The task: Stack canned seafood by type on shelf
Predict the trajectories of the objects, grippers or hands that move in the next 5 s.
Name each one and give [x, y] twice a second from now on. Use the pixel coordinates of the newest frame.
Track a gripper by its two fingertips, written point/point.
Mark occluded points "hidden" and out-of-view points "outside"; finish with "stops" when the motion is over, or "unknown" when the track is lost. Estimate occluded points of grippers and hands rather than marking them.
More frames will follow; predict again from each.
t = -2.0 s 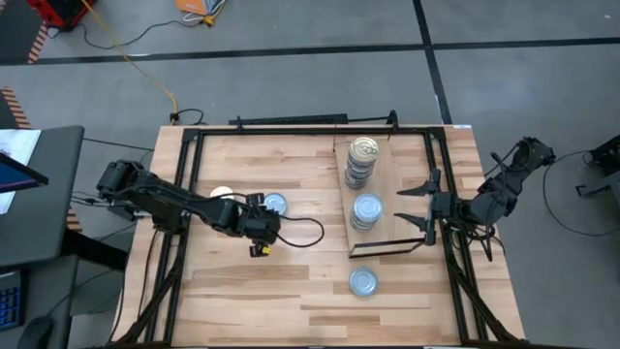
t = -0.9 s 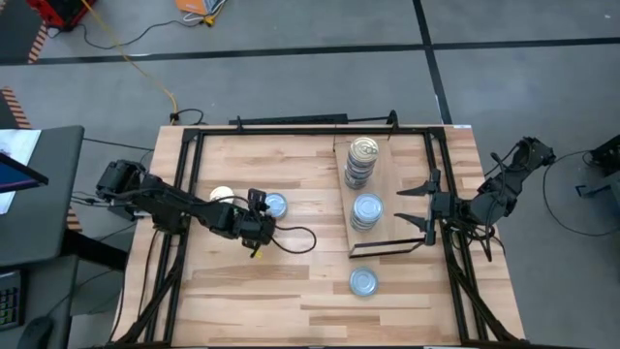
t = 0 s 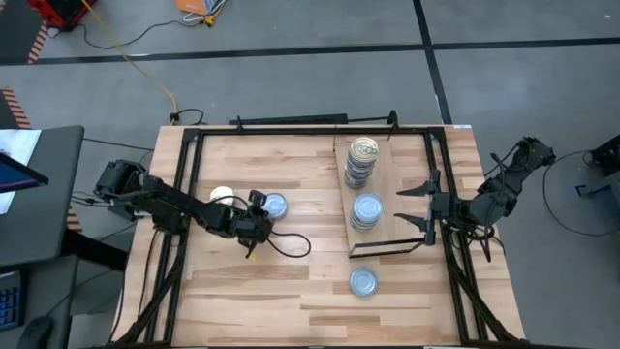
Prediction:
silver can with green label: [274, 206] [272, 210] [271, 217] [269, 220] hidden hidden hidden [265, 218] [264, 217] hidden hidden
robot's left gripper: [267, 214]/[267, 215] [267, 218]/[267, 218] [265, 229]/[265, 229] [281, 242]/[281, 242] [288, 225]/[285, 239] [282, 220]/[273, 233] [281, 222]/[273, 231] [280, 217]/[272, 230] [259, 217]/[251, 228] [259, 216]/[254, 223] [292, 214]/[291, 223]

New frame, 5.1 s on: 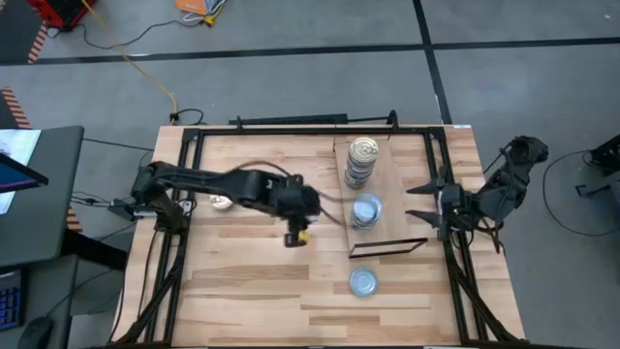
silver can with green label: hidden [368, 210] [387, 206] [385, 211] [376, 206] [372, 205] stops
robot's left gripper: [309, 211]/[310, 220] [367, 209]/[368, 218] [386, 198]/[388, 206] [382, 204]/[384, 212] [368, 195]/[369, 200] [362, 195]/[364, 199] [361, 195]/[364, 199] [359, 195]/[364, 204] [352, 194]/[359, 207] [277, 195]/[287, 211] [241, 204]/[242, 220]

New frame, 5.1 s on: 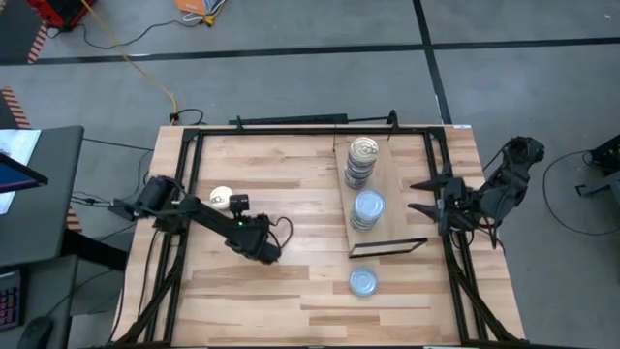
blue can with gold lid: [222, 198] [222, 198] [222, 198] [224, 203] [227, 212] [223, 212] [218, 212] [214, 212] [207, 216] [235, 201] [286, 173]
robot's left gripper: [237, 203]/[238, 217] [223, 203]/[228, 214] [226, 205]/[229, 217] [220, 206]/[221, 212] [229, 222]/[229, 222] [246, 226]/[246, 227] [231, 208]/[237, 223] [222, 199]/[227, 217] [210, 205]/[213, 219] [206, 211]/[207, 221] [264, 190]/[268, 199]

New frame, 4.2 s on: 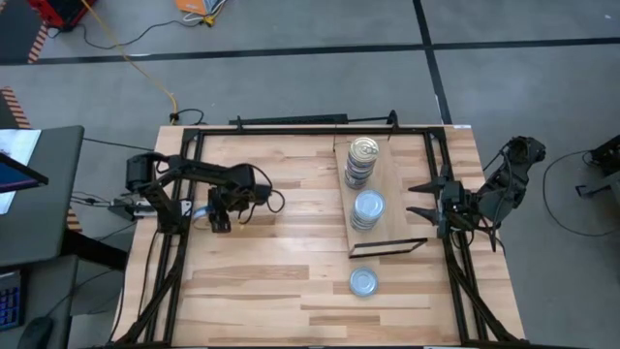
blue can with gold lid: [204, 217] [256, 190] [307, 162] [339, 150] [359, 148] [367, 146] stops
robot's left gripper: [207, 208]/[208, 220] [220, 207]/[221, 217] [292, 167]/[297, 175] [346, 142]/[348, 148] [363, 143]/[367, 149] [356, 141]/[362, 143] [355, 140]/[362, 144] [350, 138]/[361, 145] [345, 125]/[356, 139] [356, 218]/[355, 243] [360, 267]/[355, 290]

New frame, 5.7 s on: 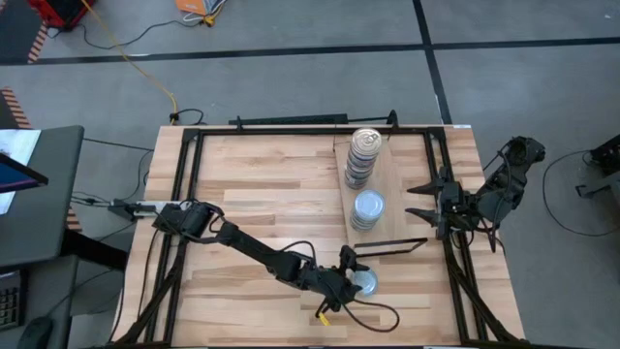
silver can with green label: [363, 281] [360, 281] [341, 279] [327, 286] hidden [344, 269] [351, 267] [354, 264] [350, 265] [346, 270] [343, 280]
robot's left gripper: [368, 271]/[362, 288] [360, 272]/[354, 286] [339, 267]/[332, 280] [322, 259]/[323, 276] [339, 281]/[342, 304] [335, 270]/[343, 291] [329, 262]/[336, 281] [345, 267]/[348, 288] [359, 265]/[359, 286] [346, 273]/[346, 295] [340, 272]/[341, 293]

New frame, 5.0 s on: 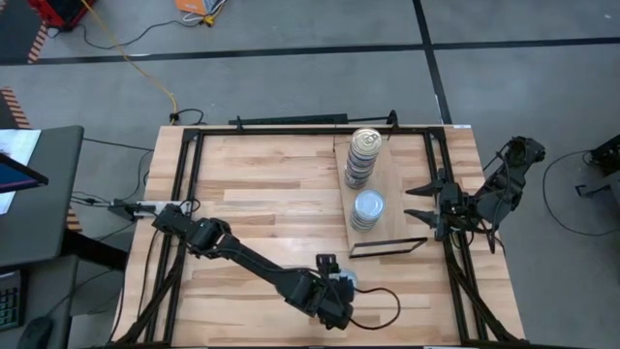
silver can with green label: [343, 280] [335, 271] [327, 261] [319, 252] [315, 250] [312, 248] [311, 248] [311, 245] [310, 239] [307, 226] [305, 212]
robot's left gripper: [340, 272]/[341, 293] [331, 258]/[334, 275] [325, 257]/[327, 273] [304, 231]/[307, 245] [314, 218]/[316, 234] [306, 228]/[310, 244] [298, 227]/[305, 239] [300, 231]/[306, 240] [298, 227]/[298, 228] [295, 215]/[295, 215] [281, 208]/[281, 208]

